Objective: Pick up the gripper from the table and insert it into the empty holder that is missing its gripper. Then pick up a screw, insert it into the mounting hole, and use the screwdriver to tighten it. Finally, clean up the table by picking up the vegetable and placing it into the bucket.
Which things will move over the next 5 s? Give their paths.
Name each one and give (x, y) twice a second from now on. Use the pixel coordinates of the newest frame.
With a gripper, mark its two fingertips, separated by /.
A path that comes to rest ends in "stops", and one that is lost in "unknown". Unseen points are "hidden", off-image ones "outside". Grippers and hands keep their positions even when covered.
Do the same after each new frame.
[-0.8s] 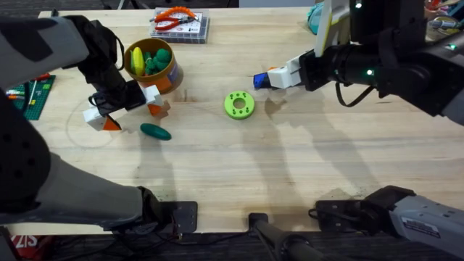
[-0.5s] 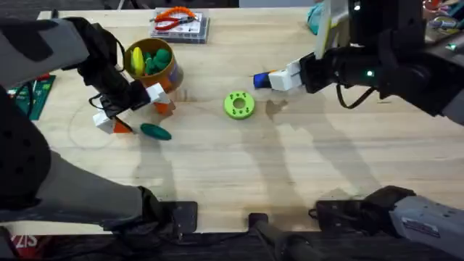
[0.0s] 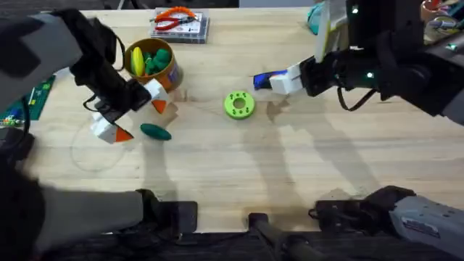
dark green toy cucumber: (155, 131) (155, 131) (150, 121) (145, 110) (140, 78) (138, 49) (146, 54) stops
left gripper: (133, 138)/(161, 114) (141, 149)/(165, 123) (140, 134)/(158, 114) (139, 120)/(151, 105) (134, 87)/(144, 72) (129, 61)/(141, 40) (129, 77)/(152, 43) (114, 86)/(147, 54) (106, 90)/(145, 60) (106, 91)/(146, 62) (109, 92)/(147, 64)
right gripper: (273, 83)/(291, 71) (273, 83)/(300, 69) (273, 83)/(301, 69) (273, 83)/(301, 69) (273, 83)/(302, 69) (273, 83)/(302, 69) (273, 83)/(302, 69) (273, 83)/(302, 69) (273, 83)/(302, 69) (273, 83)/(302, 69) (278, 81)/(312, 66)

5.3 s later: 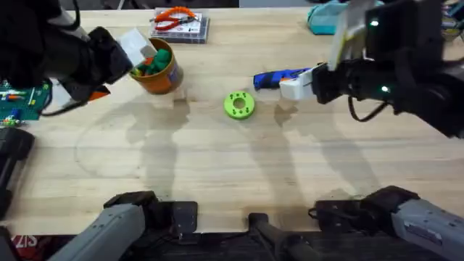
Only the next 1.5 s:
left gripper: (110, 93)/(147, 65) (109, 91)/(149, 72) (113, 85)/(156, 70) (113, 81)/(156, 71)
right gripper: (281, 80)/(318, 65) (297, 80)/(336, 66) (313, 81)/(353, 70) (327, 83)/(367, 76)

